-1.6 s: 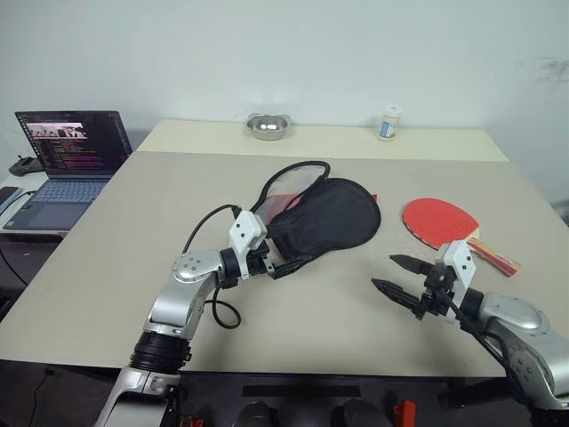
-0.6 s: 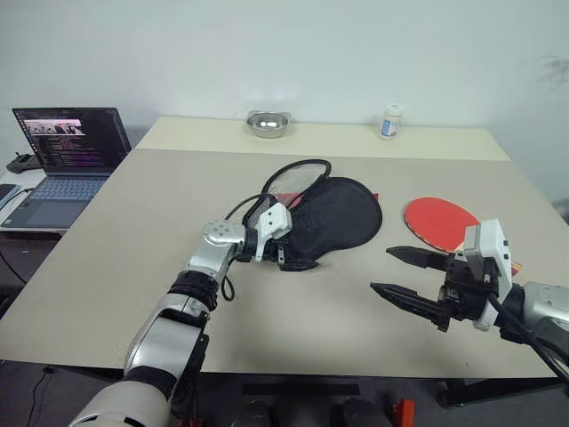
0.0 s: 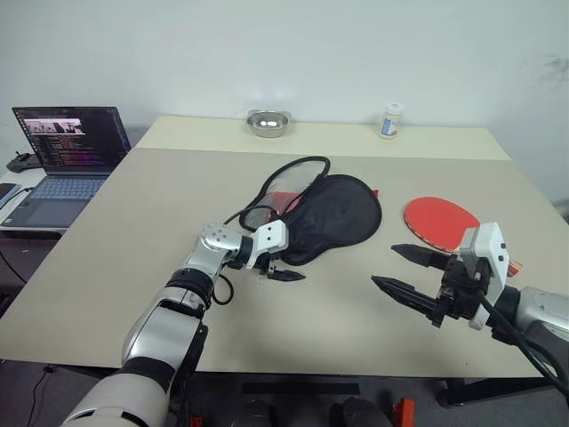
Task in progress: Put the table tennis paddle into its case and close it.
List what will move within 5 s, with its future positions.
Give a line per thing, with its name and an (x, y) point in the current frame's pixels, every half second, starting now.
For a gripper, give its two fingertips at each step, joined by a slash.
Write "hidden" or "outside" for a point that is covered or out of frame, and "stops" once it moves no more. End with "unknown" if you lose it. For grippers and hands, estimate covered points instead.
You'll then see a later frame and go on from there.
red and black paddle case: (316, 211) (325, 217) (337, 222) (358, 223) (355, 227) (354, 227) (351, 228) (362, 232) (371, 234) stops
left gripper: (307, 277)/(300, 245) (319, 280)/(315, 263) (335, 281)/(334, 276) (362, 281)/(359, 270) (342, 302)/(338, 267) (304, 292)/(309, 254) (301, 287)/(307, 247) (305, 291)/(309, 251) (308, 295)/(312, 254) (310, 297)/(314, 256) (316, 298)/(321, 257)
right gripper: (371, 277)/(390, 246) (385, 269)/(406, 240) (399, 264)/(421, 237) (412, 268)/(434, 242) (411, 267)/(439, 250) (373, 278)/(399, 274) (357, 280)/(369, 271) (390, 271)/(398, 264) (417, 264)/(422, 258) (425, 258)/(433, 250) (443, 249)/(463, 230)

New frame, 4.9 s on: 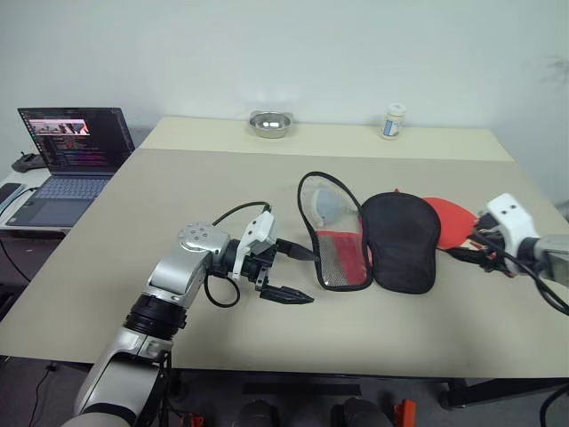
red table tennis paddle: (450, 230) (448, 229) (446, 228) (448, 224) (479, 239) (507, 252) (488, 262) (483, 262) (445, 241) (405, 219) (399, 224)
left gripper: (315, 300)/(320, 259) (321, 290)/(324, 249) (328, 279)/(328, 239) (333, 271)/(332, 231) (344, 271)/(342, 230) (356, 273)/(354, 232) (353, 274)/(351, 233) (348, 275)/(346, 235) (342, 265)/(339, 226) (336, 254)/(332, 214) (334, 253)/(329, 213)
right gripper: (442, 249)/(462, 230) (450, 248)/(468, 233) (458, 248)/(474, 236) (469, 246)/(474, 242) (495, 270)/(500, 265) (518, 280)/(522, 276) (487, 287)/(492, 284) (480, 287)/(485, 284) (447, 267)/(451, 264) (405, 245)/(409, 241) (396, 251)/(402, 246)

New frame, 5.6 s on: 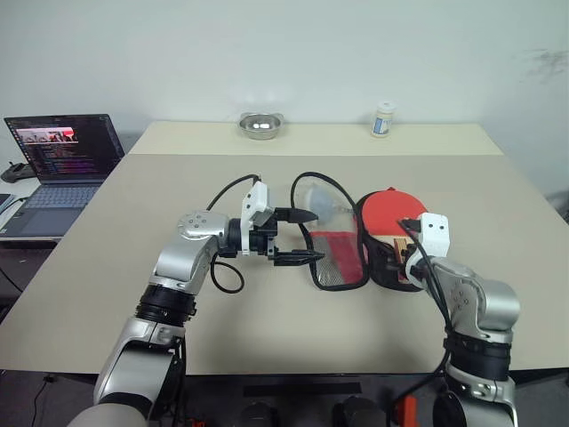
red and black paddle case: (361, 234) (361, 234) (360, 234) (357, 236) (357, 237) (360, 237) (371, 237) (398, 237) (393, 239) (395, 239) (386, 238)
left gripper: (325, 255)/(319, 217) (320, 257)/(313, 220) (318, 257)/(312, 221) (320, 257)/(314, 221) (321, 258)/(315, 222) (293, 251)/(288, 232) (322, 244)/(322, 241) (403, 222)/(403, 219) (359, 219)/(358, 216) (333, 222)/(333, 220) (327, 224)/(326, 222)
right gripper: (388, 262)/(398, 250) (385, 259)/(401, 239) (387, 249)/(400, 236) (382, 251)/(398, 236) (380, 254)/(397, 237) (392, 241)/(424, 219) (414, 280)/(436, 241) (436, 275)/(464, 242) (430, 246)/(461, 228) (412, 250)/(440, 245) (400, 252)/(409, 249)

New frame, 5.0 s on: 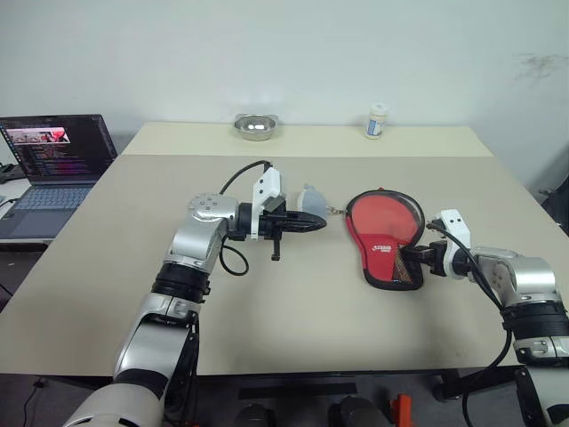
red table tennis paddle: (386, 230) (366, 241) (345, 258) (330, 273) (338, 283) stops
red and black paddle case: (386, 238) (367, 251) (346, 269) (332, 286) (340, 296) stops
blue-grey plush zipper charm: (312, 204) (294, 210) (274, 218) (260, 224) (265, 229) (265, 229) (264, 229) (264, 229) (264, 229) (268, 225) (311, 199)
left gripper: (327, 224)/(326, 222) (310, 243)/(309, 240) (297, 263)/(296, 260) (286, 280)/(286, 276) (287, 281)/(286, 278) (288, 279)/(287, 276) (283, 258)/(275, 241) (277, 240)/(263, 210) (278, 239)/(265, 216) (276, 227)/(269, 218) (318, 200)/(313, 192)
right gripper: (400, 252)/(409, 249) (379, 267)/(385, 264) (358, 285)/(363, 282) (342, 302)/(348, 298) (352, 311)/(357, 308) (369, 319)/(388, 308) (340, 301)/(360, 280) (308, 282)/(326, 255) stops

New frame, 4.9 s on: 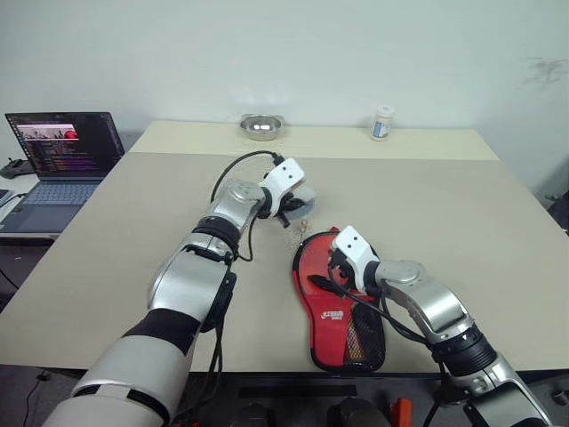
red table tennis paddle: (339, 285) (339, 285) (339, 285) (339, 285) (339, 285) (339, 285) (343, 286) (347, 287) (352, 288) (356, 292) (360, 297)
red and black paddle case: (340, 298) (340, 298) (340, 298) (340, 298) (340, 298) (340, 298) (345, 299) (350, 301) (355, 302) (358, 306) (362, 311)
blue-grey plush zipper charm: (298, 202) (365, 189) (394, 206) (375, 227) (379, 224) (379, 224) (394, 237) (415, 255) (436, 272) (437, 309) (435, 332)
left gripper: (304, 202)/(299, 194) (373, 193)/(368, 184) (400, 213)/(396, 203) (412, 221)/(391, 196) (355, 181)/(337, 151) (346, 279)/(343, 247) (353, 280)/(347, 248) (358, 283)/(350, 251) (363, 286)/(354, 254) (369, 287)/(360, 256) (375, 289)/(365, 257)
right gripper: (307, 277)/(327, 252) (300, 289)/(317, 262) (298, 289)/(317, 263) (296, 288)/(316, 262) (309, 286)/(332, 256) (370, 231)/(398, 210) (385, 240)/(407, 223) (407, 254)/(422, 242) (429, 269)/(437, 261) (434, 306)/(446, 289) (432, 329)/(449, 303)

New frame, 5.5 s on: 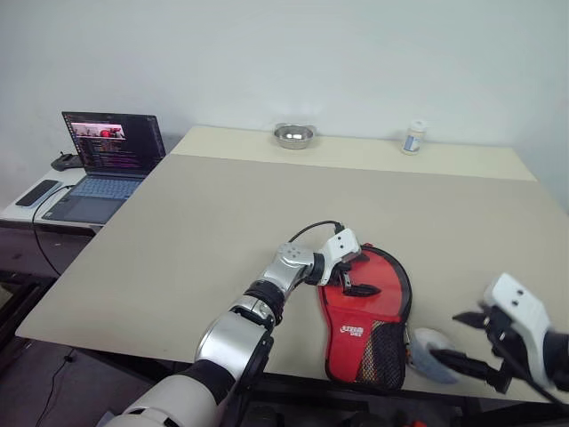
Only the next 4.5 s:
red table tennis paddle: (365, 302) (357, 297) (353, 294) (349, 290) (337, 285) (338, 284) (342, 285) (347, 285) (348, 286) (353, 288)
red and black paddle case: (365, 316) (359, 311) (354, 309) (349, 305) (340, 300) (340, 299) (344, 300) (349, 301) (349, 301) (354, 303)
blue-grey plush zipper charm: (433, 354) (429, 349) (426, 346) (421, 342) (413, 336) (416, 337) (423, 342) (431, 347) (434, 346) (441, 347)
left gripper: (381, 290)/(370, 259) (354, 284)/(345, 252) (326, 280)/(319, 247) (301, 277)/(298, 243) (305, 279)/(301, 244) (319, 284)/(315, 248) (335, 291)/(333, 255) (351, 298)/(351, 263) (355, 301)/(357, 266) (361, 304)/(362, 269)
right gripper: (429, 351)/(453, 318) (408, 296)/(427, 271) (384, 271)/(395, 254) (363, 248)/(367, 240) (346, 239)/(349, 234) (355, 263)/(363, 253) (377, 305)/(394, 285) (399, 347)/(425, 318) (421, 346)/(435, 330) (437, 348)/(446, 336)

